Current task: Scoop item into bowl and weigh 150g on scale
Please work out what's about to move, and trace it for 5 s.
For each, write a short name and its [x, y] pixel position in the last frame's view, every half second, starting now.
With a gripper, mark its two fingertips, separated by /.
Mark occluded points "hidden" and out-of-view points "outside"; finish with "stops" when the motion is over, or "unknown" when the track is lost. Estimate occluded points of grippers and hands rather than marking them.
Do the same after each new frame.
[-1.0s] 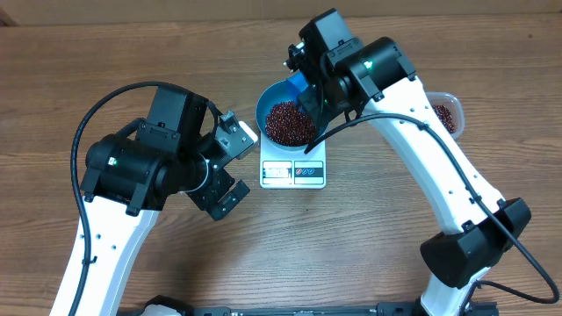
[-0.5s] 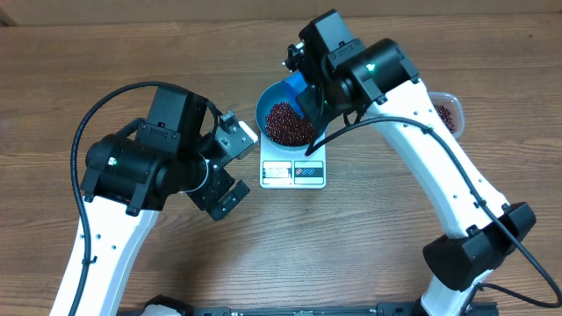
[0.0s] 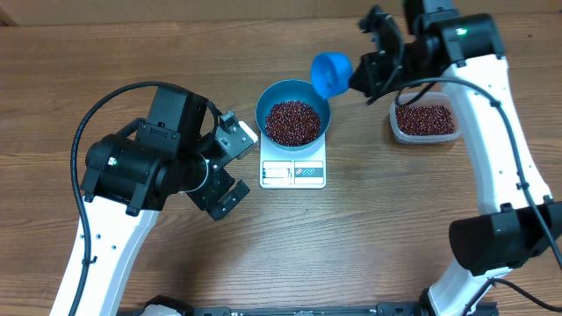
blue measuring scoop: [340, 76] [385, 86] [431, 95] [450, 107] [451, 132] [415, 169] [390, 181] [388, 194] stops
robot's right gripper: [356, 83]/[356, 83] [427, 94]/[427, 94] [461, 99]/[461, 99] [466, 105]/[466, 105] [486, 122]/[486, 122] [415, 180]/[415, 180] [400, 193]/[400, 193] [383, 205]/[405, 234] [399, 227]/[425, 263] [422, 189]/[443, 229] [448, 174]/[478, 213]

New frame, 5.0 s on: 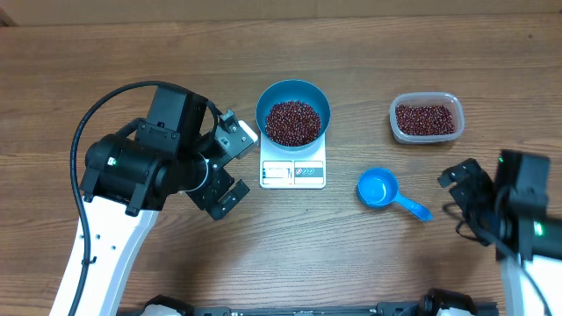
robot's left gripper: [208, 154]/[242, 193] [208, 154]/[242, 193] [208, 155]/[242, 193] [208, 155]/[242, 193] [208, 154]/[242, 193] [206, 155]/[241, 193] [171, 151]/[219, 176] [159, 185]/[208, 195] [146, 184]/[194, 186] [141, 185]/[191, 186] [141, 185]/[190, 185]
robot's right gripper: [448, 174]/[478, 213] [472, 170]/[519, 191] [433, 171]/[478, 178] [425, 172]/[468, 180] stops

